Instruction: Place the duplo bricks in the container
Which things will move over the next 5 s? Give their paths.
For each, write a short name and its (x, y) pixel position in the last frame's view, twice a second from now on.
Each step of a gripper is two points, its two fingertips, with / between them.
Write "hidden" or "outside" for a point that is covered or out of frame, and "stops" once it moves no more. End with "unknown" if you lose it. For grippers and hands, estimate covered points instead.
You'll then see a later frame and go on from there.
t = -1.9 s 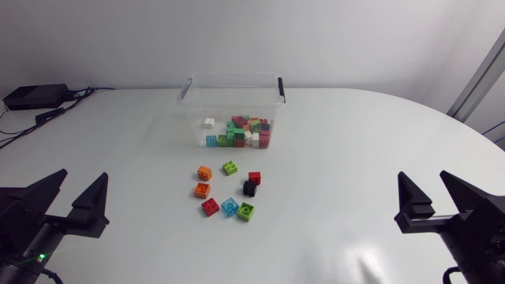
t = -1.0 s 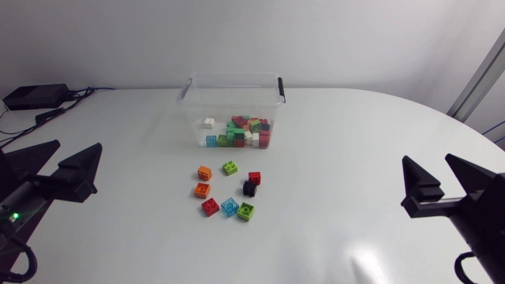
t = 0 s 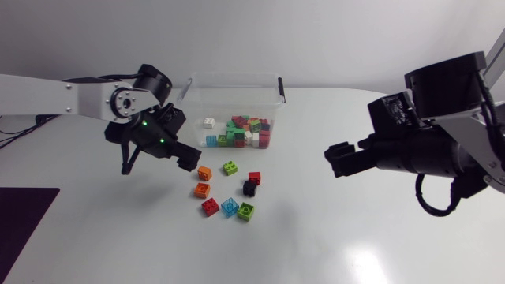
orange duplo brick with picture: (204, 173) (204, 173) (204, 173) (200, 170) hidden hidden hidden hidden hidden (222, 132) (222, 132)
red duplo brick: (255, 177) (255, 177) (255, 177) (255, 177) (255, 177) (255, 178) (255, 178) (263, 167) (269, 121) (265, 74) (257, 75)
robot's left gripper: (170, 159)/(196, 171) (192, 168)/(215, 178) (199, 173)/(213, 179) (197, 170)/(206, 174) (196, 125)/(206, 128) (184, 89)/(195, 92) (183, 76)/(194, 79) (190, 75)/(201, 77) (202, 73)/(213, 75) (178, 69)/(205, 74) (169, 97)/(196, 109)
robot's right gripper: (322, 161)/(357, 150) (303, 173)/(334, 163) (293, 181)/(322, 169) (270, 179)/(299, 167) (250, 173)/(278, 167) (247, 181)/(267, 178) (249, 183)/(262, 181) (257, 171)/(268, 169) (260, 125)/(272, 124) (256, 77)/(269, 77) (247, 75)/(259, 75)

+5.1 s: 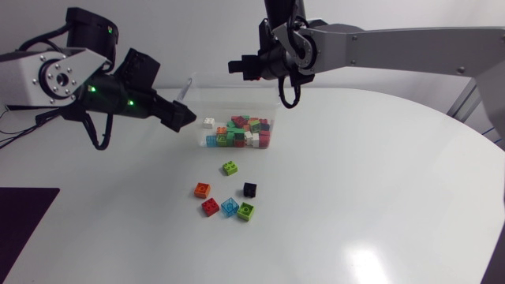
red duplo brick: (255, 75) (252, 129) stops
orange duplo brick: (202, 190) (202, 190) (202, 190) (202, 190) (199, 189) (191, 181) (189, 149) (198, 116) (208, 87) (214, 86) (215, 112)
black duplo brick: (249, 190) (249, 190) (249, 190) (249, 190) (249, 190) (249, 190) (249, 190) (251, 185) (256, 163) (257, 127) (253, 92)
robot's left gripper: (172, 110)/(198, 124) (183, 129)/(197, 154) (193, 160)/(194, 190) (206, 178)/(202, 205) (204, 190)/(201, 199) (195, 183)/(192, 193) (194, 153)/(192, 165) (200, 105)/(201, 116) (213, 89)/(217, 96) (199, 60)/(217, 74) (145, 41)/(176, 58)
robot's right gripper: (246, 76)/(258, 76) (241, 89)/(266, 85) (247, 106)/(275, 94) (247, 166)/(270, 146) (246, 197)/(262, 173) (249, 207)/(260, 182) (247, 203)/(256, 183) (247, 200)/(250, 192) (254, 181)/(257, 174) (254, 135)/(258, 129) (248, 85)/(254, 81)

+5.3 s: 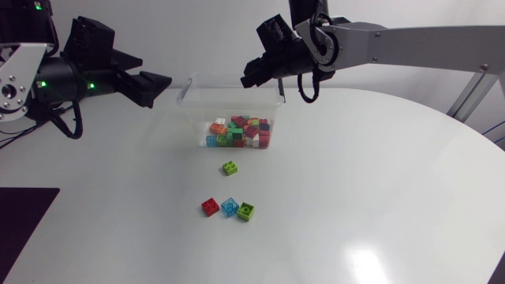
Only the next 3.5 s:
black duplo brick: (251, 70) (241, 97) (231, 120) (226, 121) stops
red duplo brick: (210, 207) (210, 207) (210, 207) (210, 207) (209, 206) (202, 194) (187, 155) (184, 115)
robot's left gripper: (146, 67)/(175, 86) (177, 127)/(197, 155) (188, 173)/(202, 202) (197, 190)/(209, 213) (204, 204)/(212, 218) (198, 199)/(202, 207) (183, 160)/(189, 168) (181, 120)/(189, 127)
robot's right gripper: (244, 77)/(250, 74) (236, 83)/(252, 75) (245, 89)/(269, 76) (264, 147)/(286, 128) (262, 196)/(280, 171) (251, 228)/(264, 198) (240, 230)/(251, 201) (242, 220)/(247, 206)

